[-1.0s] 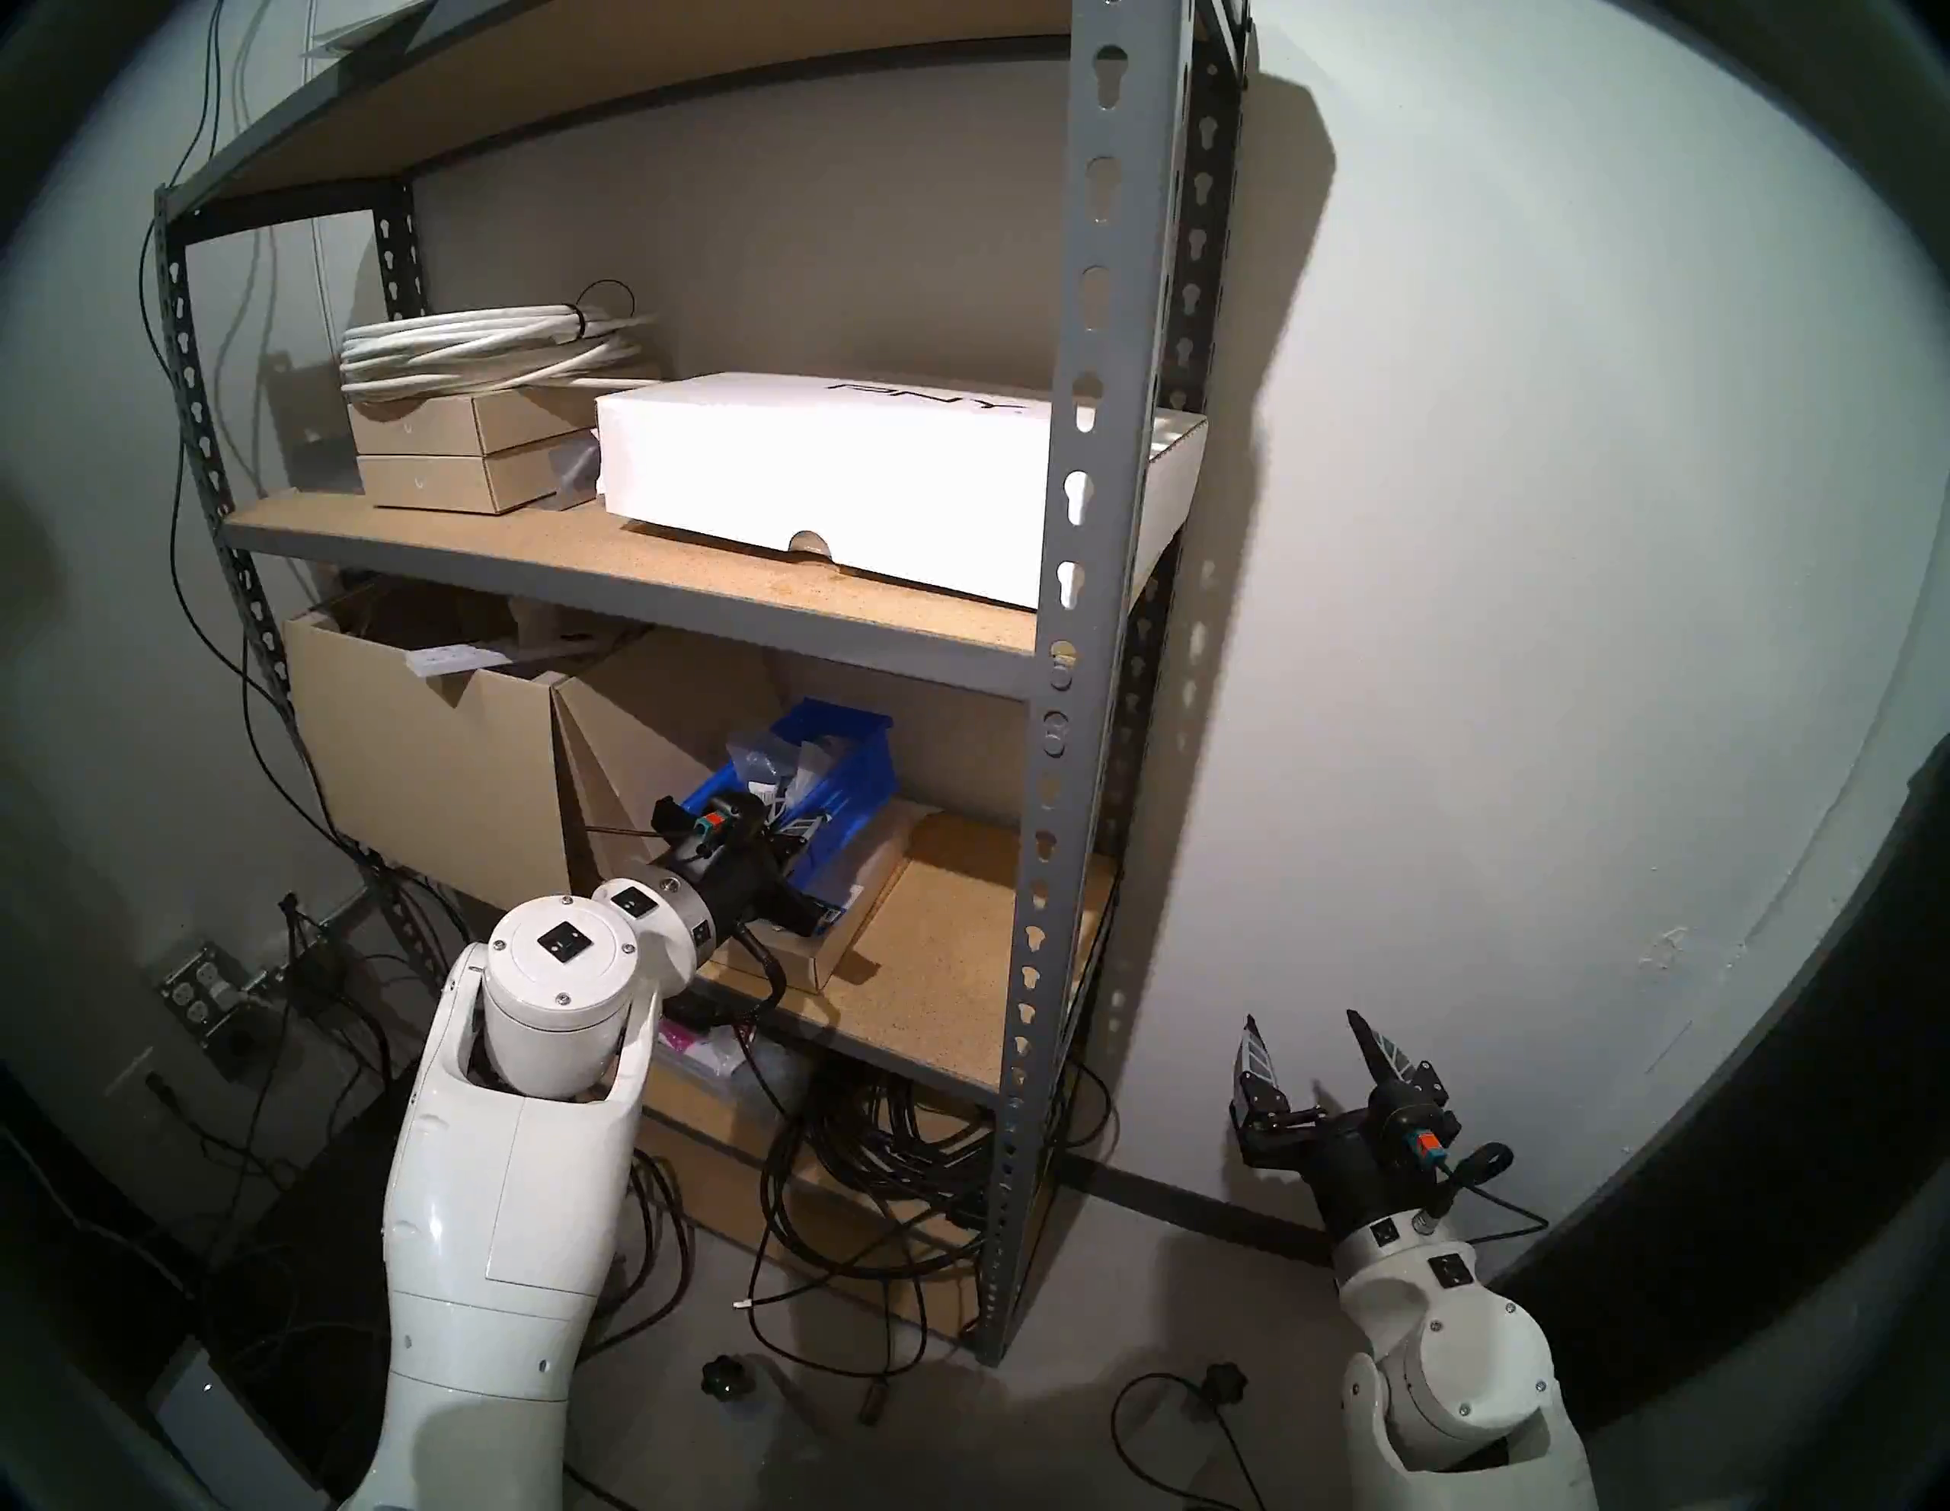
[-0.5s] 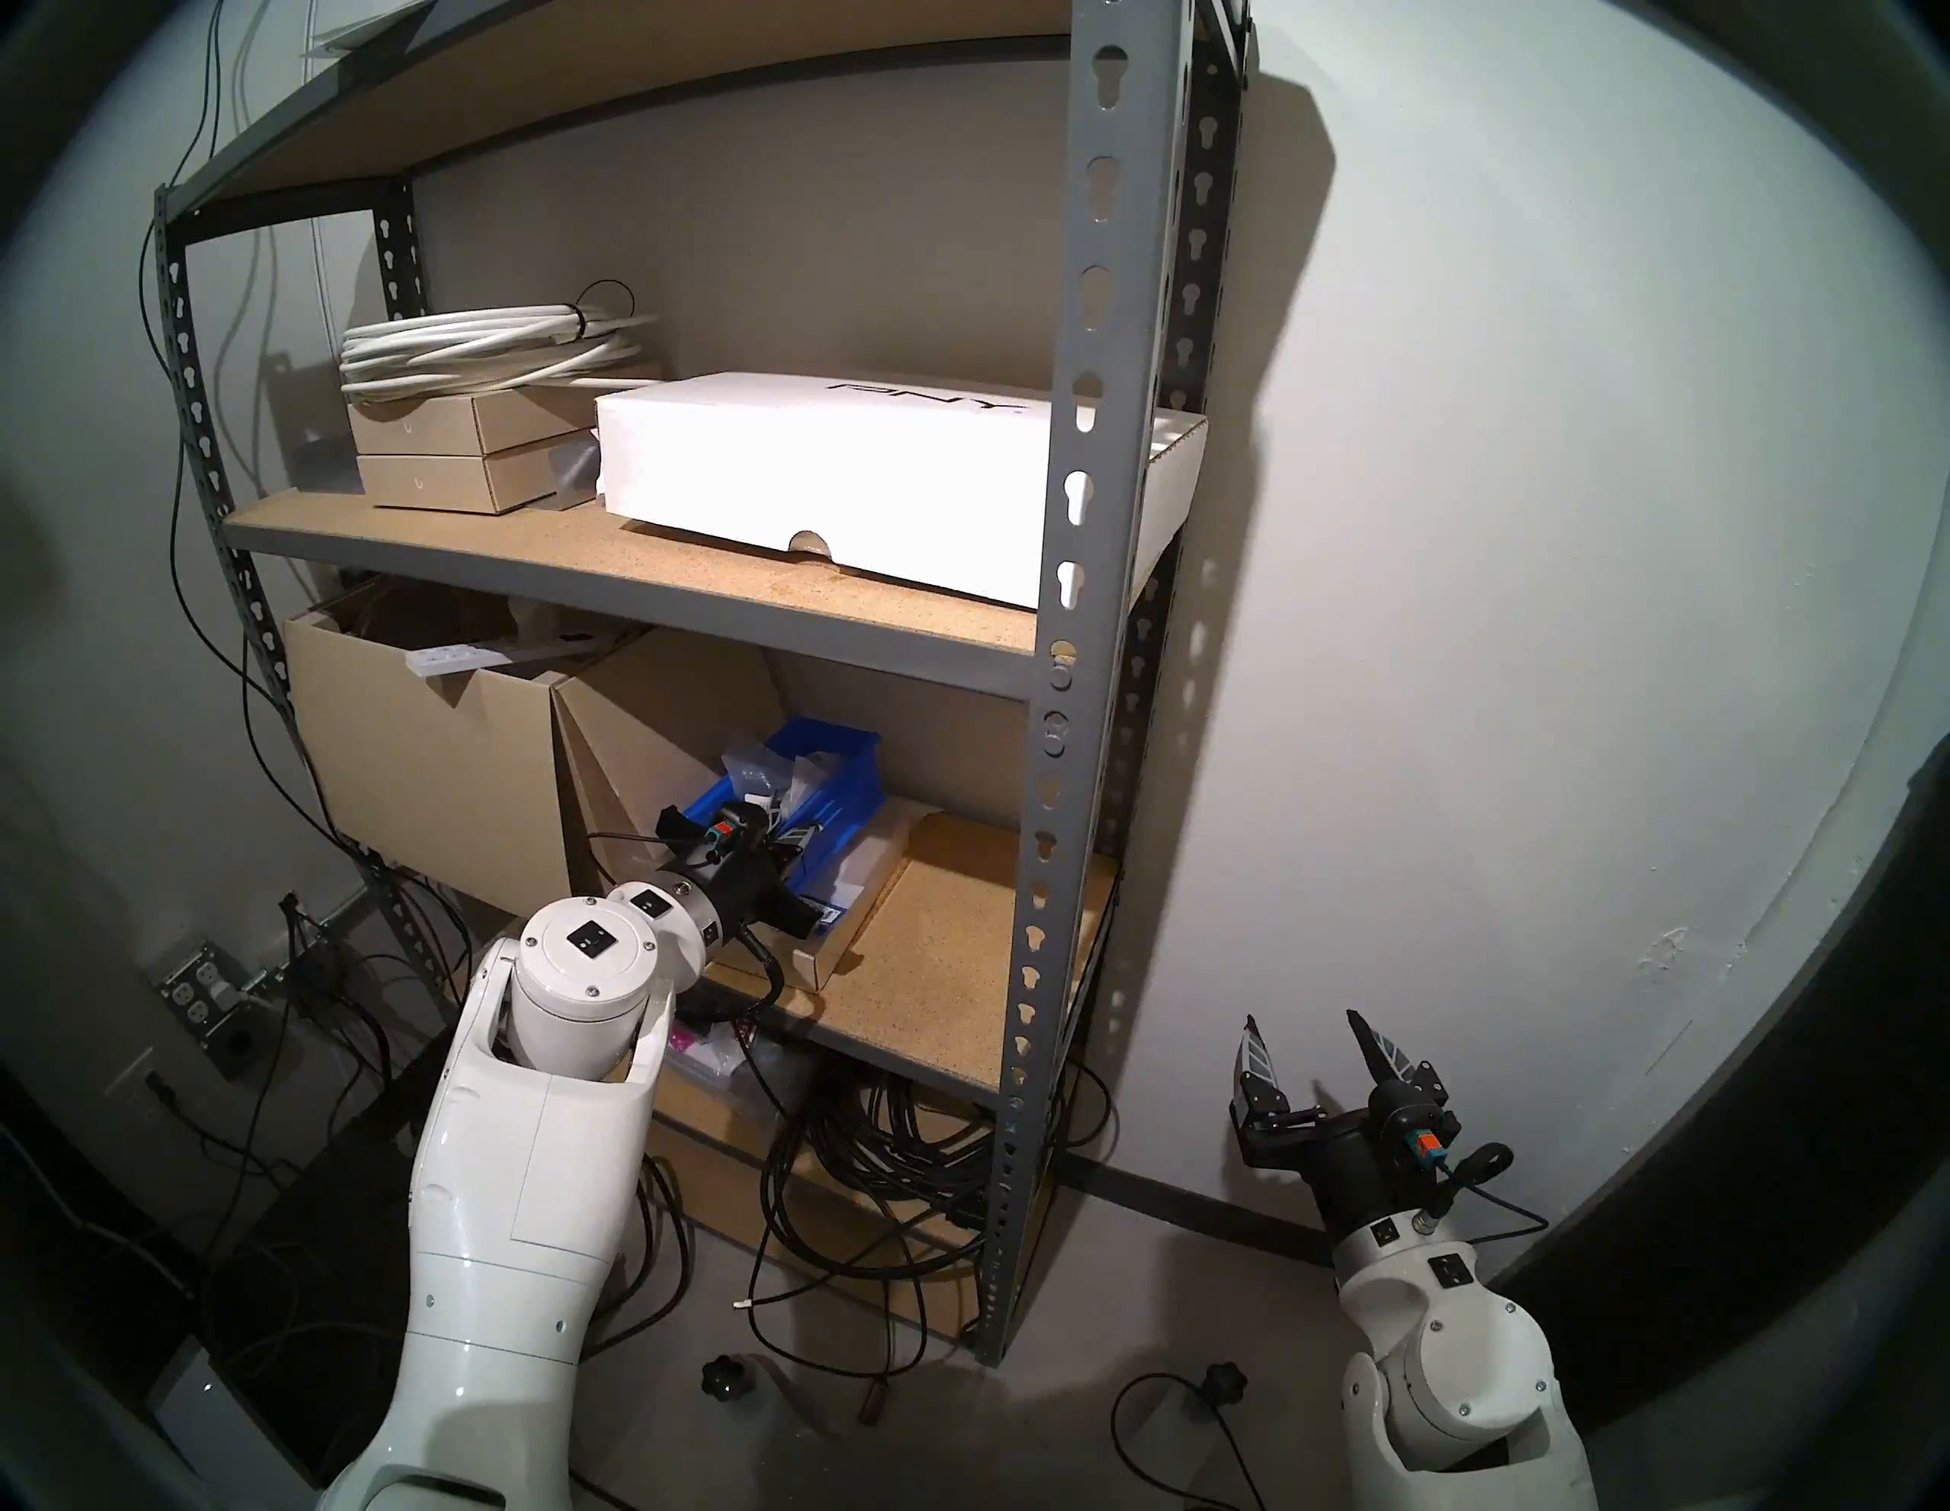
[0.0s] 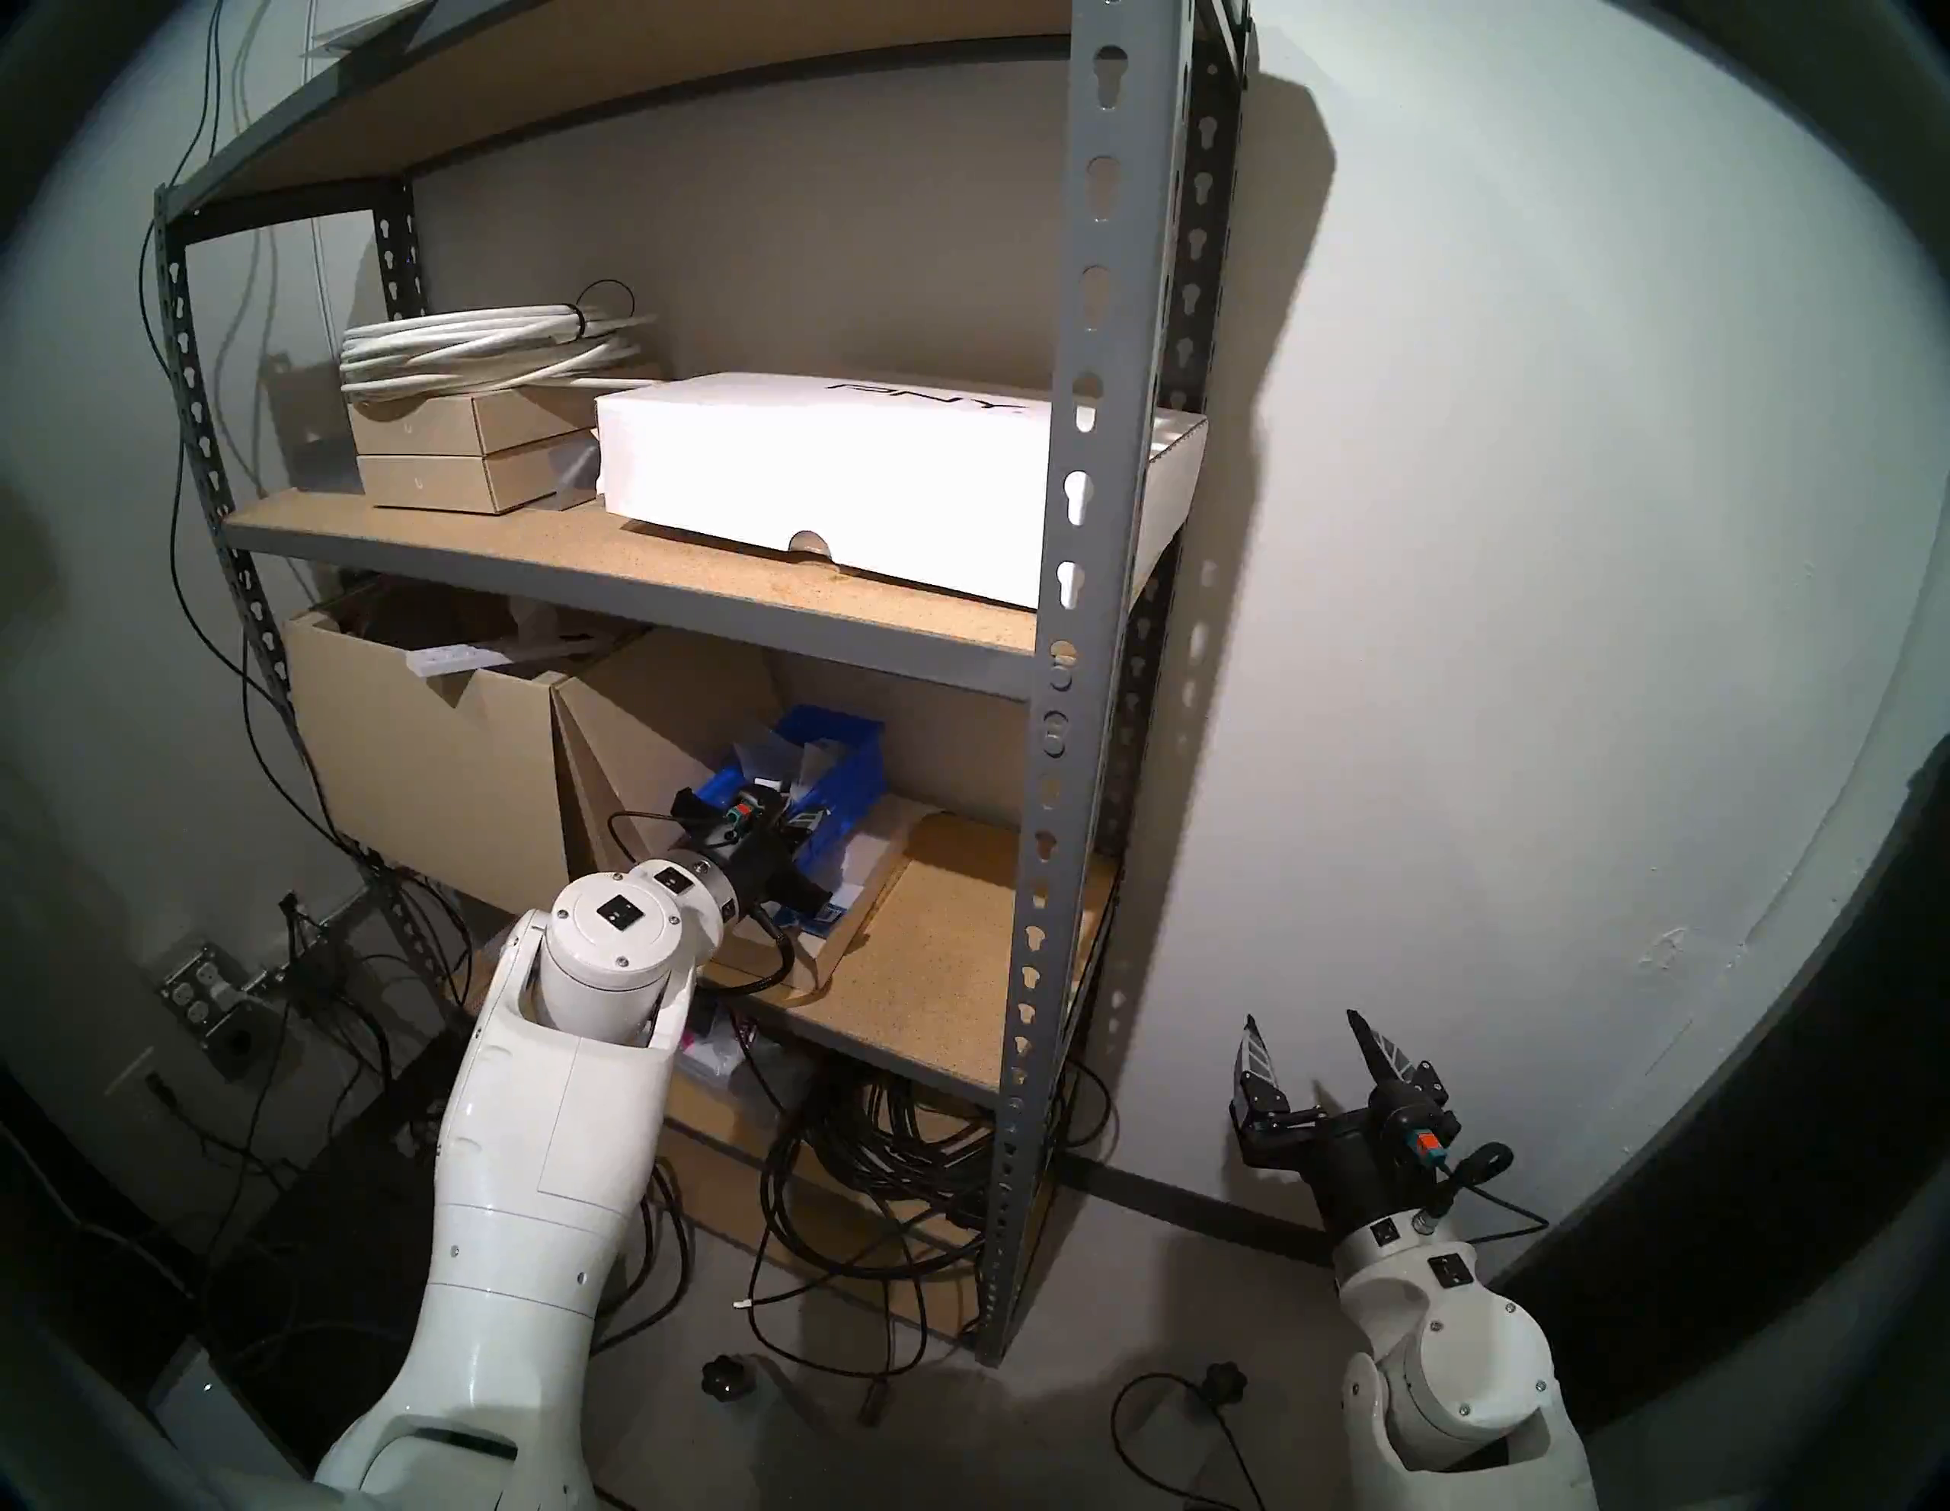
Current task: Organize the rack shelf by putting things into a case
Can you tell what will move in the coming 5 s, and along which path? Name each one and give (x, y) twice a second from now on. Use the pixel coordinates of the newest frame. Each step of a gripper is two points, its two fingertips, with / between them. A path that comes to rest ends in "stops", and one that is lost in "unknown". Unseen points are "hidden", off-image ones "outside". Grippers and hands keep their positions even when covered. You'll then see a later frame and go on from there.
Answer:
robot's left gripper: (807, 793)/(818, 800) (823, 791)/(833, 799) (818, 774)/(839, 790) (796, 740)/(851, 780) (781, 725)/(854, 769) (752, 725)/(844, 762) (688, 746)/(795, 769) (638, 840)/(746, 849) (638, 874)/(745, 878) stops

